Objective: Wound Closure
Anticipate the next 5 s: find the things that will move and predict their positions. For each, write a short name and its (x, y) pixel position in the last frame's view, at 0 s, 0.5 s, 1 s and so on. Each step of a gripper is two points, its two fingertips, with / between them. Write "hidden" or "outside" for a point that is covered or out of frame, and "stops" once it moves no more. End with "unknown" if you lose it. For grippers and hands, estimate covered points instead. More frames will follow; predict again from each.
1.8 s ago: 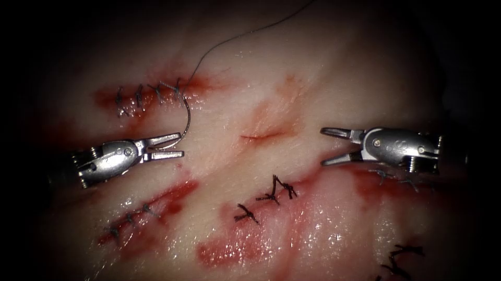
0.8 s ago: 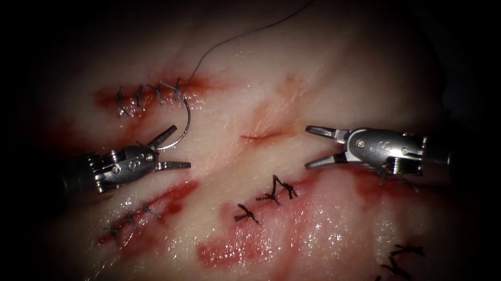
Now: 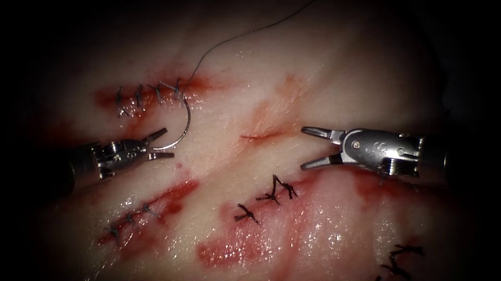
curved suture needle: (177, 129) (177, 127) (191, 123) (214, 108) (233, 101) (249, 107) (253, 112) (261, 120) (270, 130) (279, 140) (272, 140)
thin suture thread: (236, 37) (236, 37) (244, 34) (259, 20) (258, 22) (273, 33) (278, 37) (291, 37) (307, 37) (323, 37) (326, 37)
left gripper: (166, 130)/(174, 155) (168, 139)/(171, 149) (183, 135)/(184, 143) (208, 121)/(211, 129) (227, 115)/(231, 123) (241, 121)/(245, 130) (245, 126)/(249, 135) (247, 123)/(253, 143) (249, 118)/(256, 153) (250, 114)/(260, 162) (261, 118)/(265, 160)
right gripper: (301, 130)/(301, 167) (301, 131)/(301, 169) (302, 121)/(295, 158) (304, 89)/(295, 115) (296, 79)/(288, 96) (279, 80)/(269, 96) (263, 90)/(259, 97) (267, 99)/(265, 105) (274, 107)/(274, 115) (282, 115)/(283, 125) (275, 115)/(277, 126)

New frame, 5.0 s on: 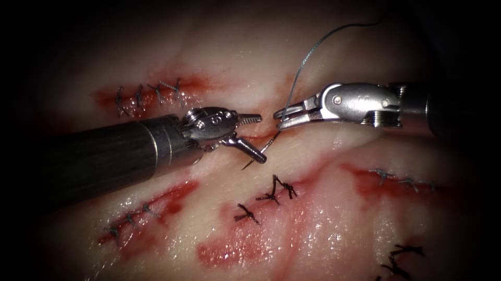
curved suture needle: (272, 140) (261, 147) (258, 144) (264, 141) (271, 139) (277, 137) (283, 135) (285, 125) (284, 115) (274, 113) (264, 121)
thin suture thread: (326, 37) (325, 47) (336, 55) (317, 45) (298, 36) (300, 32) (306, 28) (300, 32) (291, 37) (285, 47) (300, 63)
left gripper: (261, 118)/(265, 160) (266, 127)/(267, 165) (268, 144)/(267, 153) (274, 139)/(273, 146) (279, 133)/(278, 140) (278, 127)/(285, 143) (275, 120)/(291, 149) (265, 117)/(283, 156) (256, 123)/(270, 160) (261, 152)/(261, 157) (263, 157)/(263, 162)
right gripper: (275, 115)/(277, 126) (267, 119)/(271, 130) (265, 123)/(268, 134) (267, 111)/(267, 137) (270, 99)/(266, 139) (276, 97)/(273, 128) (283, 97)/(282, 113) (283, 92)/(281, 104) (279, 85)/(278, 97) (269, 85)/(269, 95) (262, 90)/(261, 99)

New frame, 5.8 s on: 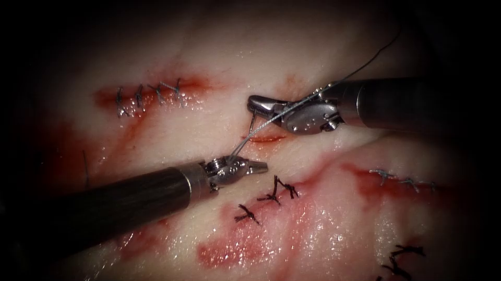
curved suture needle: (247, 134) (244, 137) (237, 141) (241, 141) (252, 134) (254, 126) (253, 124) (250, 130) (246, 144) (245, 140) (247, 135)
thin suture thread: (323, 89) (329, 95) (312, 90) (318, 89) (345, 93) (340, 71) (318, 39) (325, 34) (294, 42) (277, 27) (291, 26)
left gripper: (267, 165)/(267, 169) (265, 165)/(265, 170) (258, 158)/(258, 163) (254, 152)/(254, 158) (253, 151)/(253, 156) (251, 154)/(251, 160) (247, 156)/(247, 161) (233, 159)/(233, 165) stops
right gripper: (250, 99)/(248, 107) (247, 102)/(245, 110) (242, 112)/(240, 119) (245, 115)/(243, 123) (252, 111)/(251, 119) (254, 104)/(252, 112) (251, 96)/(249, 104) (248, 106)/(247, 112) (238, 119)/(236, 135) (237, 112)/(236, 131) (239, 101)/(235, 114)

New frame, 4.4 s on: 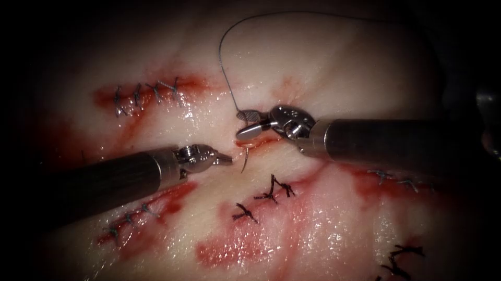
curved suture needle: (245, 141) (247, 133) (247, 139) (250, 138) (251, 136) (253, 136) (253, 137) (254, 133) (251, 153) (251, 169) (249, 153)
thin suture thread: (274, 28) (291, 25) (292, 29) (292, 29) (292, 29) (293, 29) (293, 29) (292, 29) (286, 37) (283, 47) (283, 49)
left gripper: (232, 158)/(232, 164) (233, 159)/(233, 165) (232, 161)/(232, 166) (236, 156)/(236, 162) (240, 148)/(239, 165) (250, 146)/(249, 169) (257, 152)/(255, 173) (261, 156)/(261, 163) (257, 164)/(257, 172) (254, 180)/(254, 188) (252, 168)/(252, 177)
right gripper: (237, 115)/(236, 136) (239, 99)/(235, 114) (238, 110)/(236, 116) (260, 102)/(257, 119) (281, 94)/(278, 114) (284, 94)/(281, 113) (280, 96)/(277, 116) (280, 97)/(277, 116) (279, 99)/(277, 116) (278, 111)/(277, 118) (277, 104)/(276, 121)

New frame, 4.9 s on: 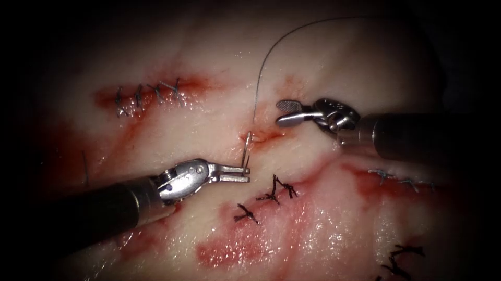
curved suture needle: (247, 157) (258, 140) (269, 123) (274, 121) (275, 122) (274, 124) (280, 125) (279, 132) (280, 132) (275, 133) (269, 134)
thin suture thread: (283, 48) (282, 53) (282, 58) stops
left gripper: (250, 170)/(249, 180) (262, 157)/(262, 166) (275, 144)/(275, 153) (280, 144)/(280, 153) (282, 144)/(282, 154) (280, 147)/(280, 156) (261, 146)/(260, 180) (252, 146)/(251, 158) (252, 146)/(252, 151) (252, 142)/(251, 147) (251, 138)/(250, 142)
right gripper: (276, 105)/(276, 122) (279, 103)/(280, 117) (282, 101)/(284, 113) (275, 102)/(276, 113) (266, 111)/(268, 119) (264, 115)/(264, 119) (271, 111)/(270, 116) (271, 111)/(269, 116) (271, 108)/(270, 114) (267, 106)/(266, 113) (261, 103)/(260, 111)

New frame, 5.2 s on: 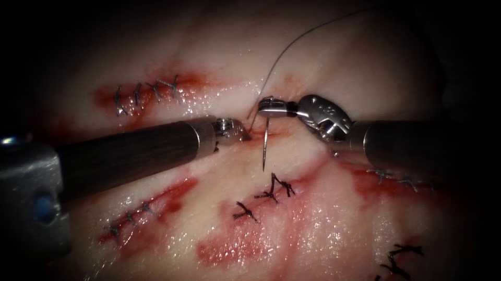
curved suture needle: (266, 134) (255, 120) (247, 117) (242, 119) (238, 121) (233, 124) (236, 123) (240, 120) (241, 116) stops
left gripper: (250, 136)/(249, 140) (242, 139)/(240, 143) (240, 140)/(237, 144) (238, 140)/(235, 145) (236, 140)/(233, 145) (234, 140)/(231, 145) (236, 149)/(233, 154) (238, 159)/(237, 164) (240, 166)/(239, 172) (238, 171)/(237, 176) (236, 173)/(236, 179)
right gripper: (259, 102)/(258, 110) (251, 90)/(250, 99) (245, 88)/(243, 97) (239, 92)/(237, 101) (234, 98)/(231, 107) (228, 103)/(226, 113) (232, 103)/(229, 112) (238, 101)/(235, 110) (242, 99)/(238, 108) stops

